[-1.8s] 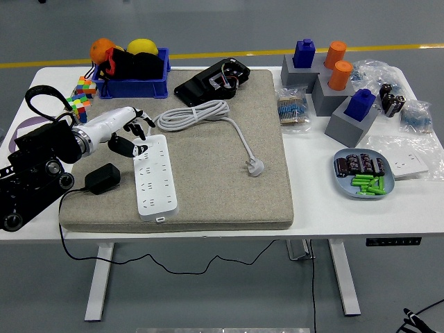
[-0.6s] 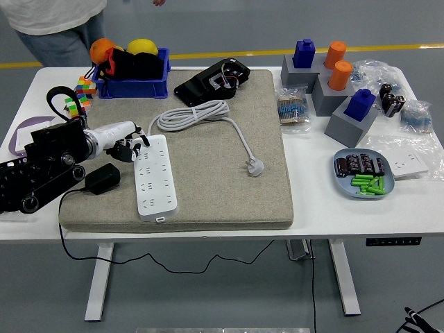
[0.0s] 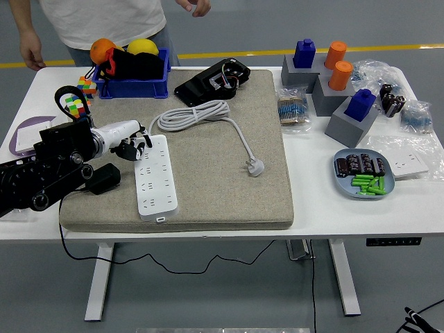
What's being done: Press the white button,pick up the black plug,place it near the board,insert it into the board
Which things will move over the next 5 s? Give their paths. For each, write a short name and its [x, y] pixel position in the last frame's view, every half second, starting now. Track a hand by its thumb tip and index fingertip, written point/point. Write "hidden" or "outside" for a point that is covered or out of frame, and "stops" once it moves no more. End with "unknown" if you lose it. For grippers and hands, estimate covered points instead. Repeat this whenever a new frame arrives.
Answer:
left robot hand: [143, 144]/[151, 146] [142, 143]/[151, 146] [140, 142]/[149, 144] [146, 143]/[155, 144] [136, 137]/[145, 133] [123, 146]/[127, 132] [111, 172]/[110, 149] [104, 186]/[105, 164] [99, 193]/[100, 171] [109, 190]/[107, 169] [110, 189]/[108, 168]
human hand on the left: [42, 64]/[43, 69] [86, 33]/[83, 37] [99, 28]/[94, 33] [95, 35]/[91, 39] [96, 35]/[93, 39] [97, 34]/[94, 39] [97, 33]/[94, 38] [98, 34]/[94, 38] stops
human hand on the right: [189, 9]/[195, 15] [143, 115]/[173, 141] [148, 135]/[171, 155] stops

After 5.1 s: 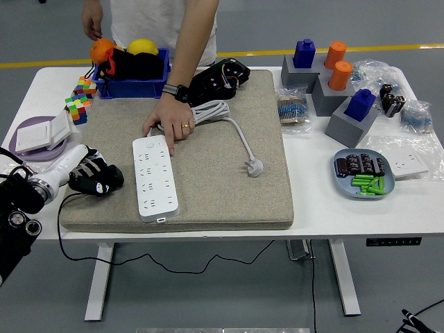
black plug adapter: [107, 180] [113, 166] [138, 170] [139, 163] stops
left robot hand: [110, 189]/[108, 168] [115, 176]/[113, 155] [140, 180]/[142, 158] [142, 172]/[144, 152] [140, 173]/[142, 153] [142, 174]/[145, 154] [142, 176]/[145, 156] [142, 177]/[144, 157] [144, 173]/[147, 154] [151, 165]/[151, 148] [138, 131]/[127, 110]
human hand on the right: [144, 135]/[172, 155] [144, 135]/[172, 155] [144, 135]/[172, 155] [144, 135]/[172, 155] [144, 135]/[172, 155] [144, 135]/[172, 155] [144, 135]/[172, 155] [144, 135]/[171, 155] [146, 135]/[173, 155] [144, 116]/[167, 128] outside

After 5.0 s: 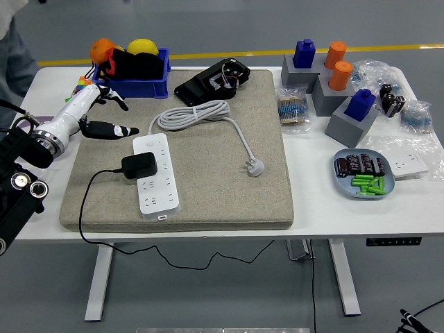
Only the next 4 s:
left robot hand: [138, 131]/[127, 110] [112, 123]/[97, 101] [110, 127]/[95, 104] [103, 133]/[88, 111] [104, 133]/[90, 113] [102, 134]/[90, 114] [100, 136]/[89, 117] stops

